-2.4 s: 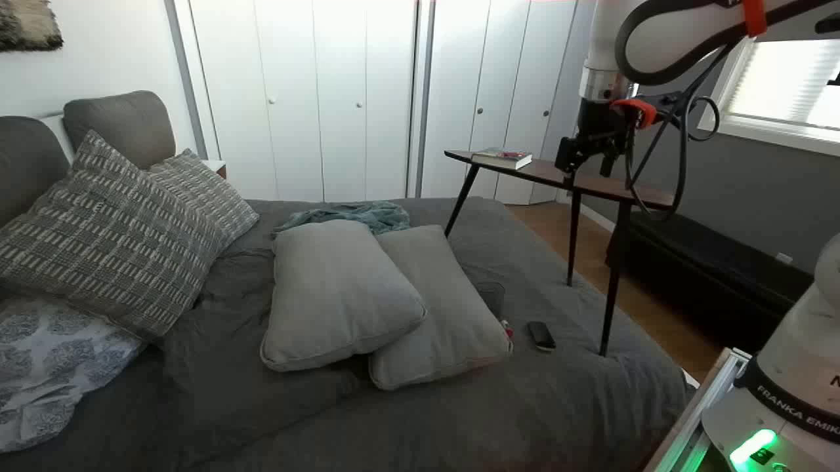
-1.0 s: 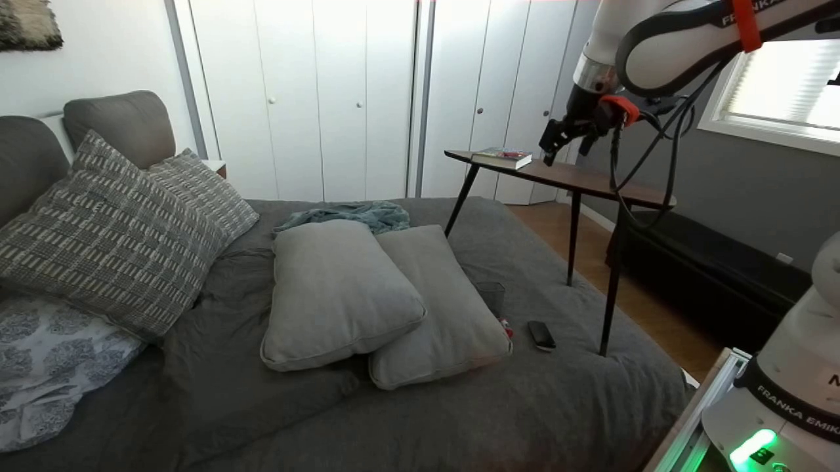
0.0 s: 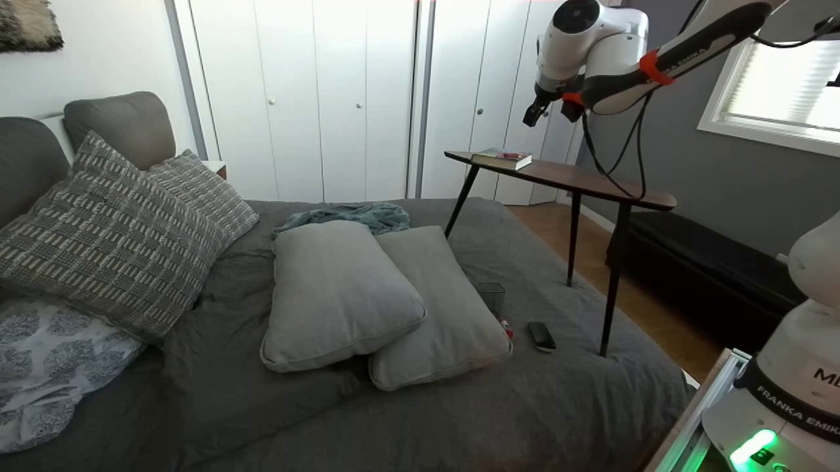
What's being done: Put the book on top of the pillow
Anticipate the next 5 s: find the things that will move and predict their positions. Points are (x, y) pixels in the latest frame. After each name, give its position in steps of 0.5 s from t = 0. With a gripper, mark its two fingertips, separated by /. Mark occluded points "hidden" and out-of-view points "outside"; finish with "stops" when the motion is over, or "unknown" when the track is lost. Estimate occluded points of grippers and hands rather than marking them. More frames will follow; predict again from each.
gripper: (552, 96)/(532, 122) (548, 98)/(528, 123) (509, 107)/(491, 133) (495, 123)/(484, 149) (489, 129)/(479, 154) (489, 145)/(477, 170) (492, 145)/(481, 169) (490, 145)/(480, 169) (489, 147)/(482, 165) (476, 150)/(473, 159) (466, 149)/(463, 159)

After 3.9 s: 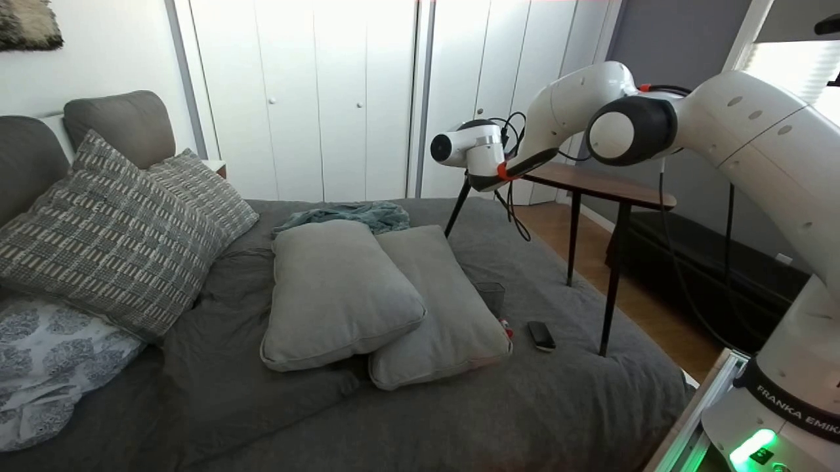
gripper: (490, 145)/(482, 166) (480, 150)/(477, 160) (465, 149)/(463, 159) (469, 147)/(466, 161) (477, 140)/(471, 165) (486, 145)/(481, 170) (491, 150)/(488, 162) (484, 144)/(482, 156) (474, 143)/(470, 154) (489, 149)/(487, 161) (495, 142)/(489, 165)

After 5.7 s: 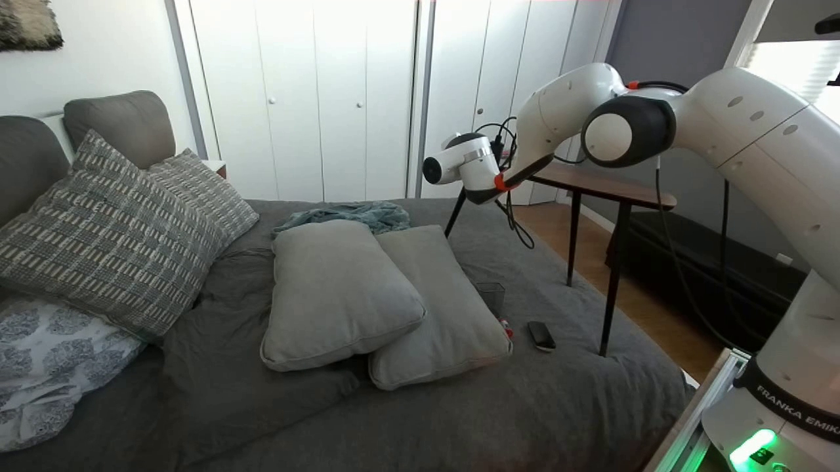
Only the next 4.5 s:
book with colorful cover: (501, 159) (494, 153) (443, 134) (400, 135) (402, 147) (391, 168) (376, 193) (359, 211) (347, 223) (345, 231)
gripper: (491, 149)/(488, 163) (486, 150)/(483, 159) (446, 133)/(444, 143) (413, 138)/(411, 149) (415, 147)/(414, 157) (399, 175)/(398, 186) (388, 201)/(388, 211) (366, 219)/(366, 230) (359, 225)/(359, 236) (357, 222)/(355, 240)

